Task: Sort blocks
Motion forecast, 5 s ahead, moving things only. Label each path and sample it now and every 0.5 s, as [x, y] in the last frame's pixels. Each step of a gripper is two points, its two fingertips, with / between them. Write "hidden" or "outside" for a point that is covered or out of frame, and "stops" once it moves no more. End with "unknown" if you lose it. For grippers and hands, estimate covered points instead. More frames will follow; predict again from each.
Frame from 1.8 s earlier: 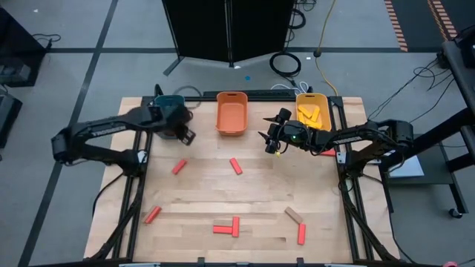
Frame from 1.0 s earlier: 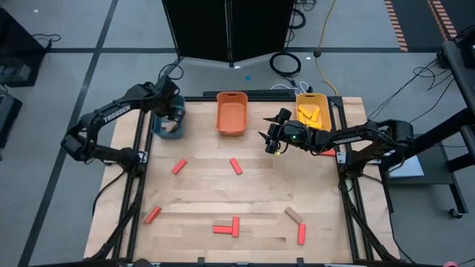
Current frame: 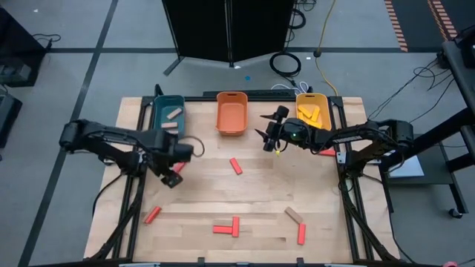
robot's left gripper: [159, 176]/[166, 183] [148, 193]/[154, 202] [148, 200]/[153, 209] [147, 200]/[153, 210] [150, 200]/[155, 209] [152, 202]/[158, 211] [147, 202]/[153, 211] [145, 205]/[150, 214] [145, 208]/[149, 213] [155, 207]/[156, 209] [190, 147]/[191, 149]

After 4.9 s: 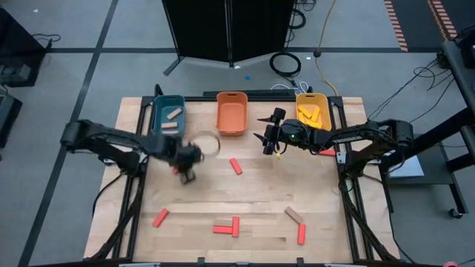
robot's left gripper: [188, 167]/[189, 169] [178, 115]/[180, 116] [181, 103]/[183, 104] [166, 115]/[168, 116] [175, 102]/[181, 106] [226, 135]/[223, 143] [229, 139]/[225, 147] [224, 136]/[219, 144] [223, 131]/[218, 140] stops
robot's right gripper: [254, 132]/[257, 120] [258, 122]/[264, 110] [265, 107]/[272, 96] [264, 107]/[271, 96] [260, 114]/[267, 103] [255, 146]/[259, 134] [279, 183]/[288, 175] [280, 211]/[287, 200] [287, 223]/[295, 213] [290, 220]/[298, 211] [288, 210]/[290, 207]

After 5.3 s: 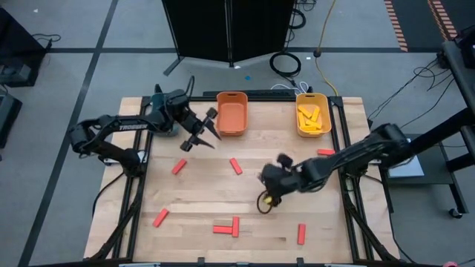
plain wooden block: hidden hidden [241, 162] [241, 158] [241, 156] [241, 154] [242, 152] [243, 148] stops
robot's left gripper: [221, 140]/[215, 148] [233, 152]/[227, 160] [231, 154]/[225, 162] [241, 151]/[238, 160] [241, 154]/[237, 164] [244, 146]/[239, 162] [242, 144]/[237, 161] [243, 142]/[239, 160] [244, 140]/[241, 157] [243, 143]/[241, 153] [243, 144]/[242, 149]
robot's right gripper: [264, 183]/[266, 179] [245, 165]/[245, 160] [241, 165]/[241, 160] [241, 160]/[241, 155] [240, 158]/[241, 153] [241, 156]/[242, 151] [243, 154]/[243, 149] [242, 150]/[243, 145] stops

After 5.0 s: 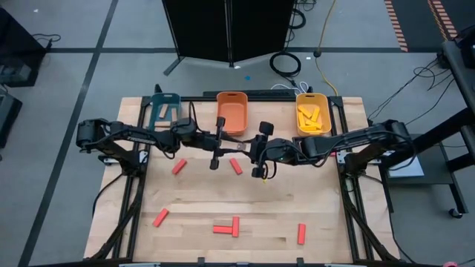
plain wooden block: [241, 147] [234, 120] hidden hidden hidden hidden hidden [174, 123] stops
robot's left gripper: [243, 144]/[242, 149] [237, 119]/[238, 124] [228, 107]/[230, 111] [177, 101]/[181, 103] [167, 108]/[171, 111] [166, 108]/[174, 114] [187, 139]/[193, 147] [204, 156]/[206, 166] [220, 194]/[216, 206] [218, 207]/[215, 219] [223, 212]/[220, 224]
robot's right gripper: [242, 149]/[243, 142] [257, 146]/[259, 135] [258, 150]/[260, 139] [258, 152]/[259, 142] [263, 152]/[264, 142] [265, 152]/[267, 143] [259, 150]/[261, 140] [260, 148]/[260, 139] [260, 147]/[262, 138] [256, 160]/[259, 151] [255, 162]/[257, 153]

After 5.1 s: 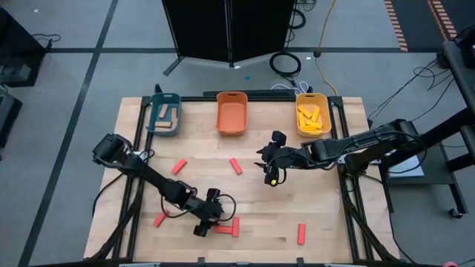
plain wooden block: [223, 222] [223, 221] [222, 217] [221, 212] [220, 209] [219, 200] [216, 190] hidden hidden hidden [168, 116]
robot's left gripper: [223, 213]/[220, 224] [220, 203]/[218, 214] [217, 191]/[216, 203] [219, 196]/[215, 207] [218, 201]/[215, 209] [218, 199]/[217, 204] [209, 163]/[210, 168] [173, 107]/[176, 110] [167, 113]/[171, 115] [162, 113]/[170, 117] [199, 143]/[202, 151]

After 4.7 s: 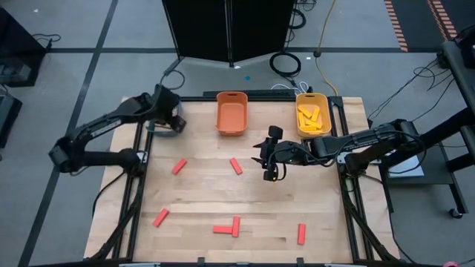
red block: [223, 230] [223, 230] [223, 230] [223, 230] [223, 230] [223, 230] [225, 223] [226, 197] [221, 127] [225, 108] [227, 112]
robot's left gripper: [171, 117]/[179, 122] [212, 165]/[212, 176] [226, 209]/[223, 220] [225, 219]/[222, 231] [224, 221]/[222, 233] [222, 222]/[220, 233] [223, 222]/[222, 230] [226, 197]/[226, 203] [216, 122]/[219, 125] [223, 108]/[226, 110] [225, 109]/[230, 115]
robot's right gripper: [252, 157]/[254, 147] [255, 159]/[257, 150] [257, 162]/[259, 152] [257, 162]/[259, 152] [256, 160]/[258, 150] [255, 157]/[257, 147] [258, 158]/[259, 148] [261, 160]/[262, 150] [264, 140]/[266, 130] [258, 127]/[260, 118] [261, 108]/[264, 100]

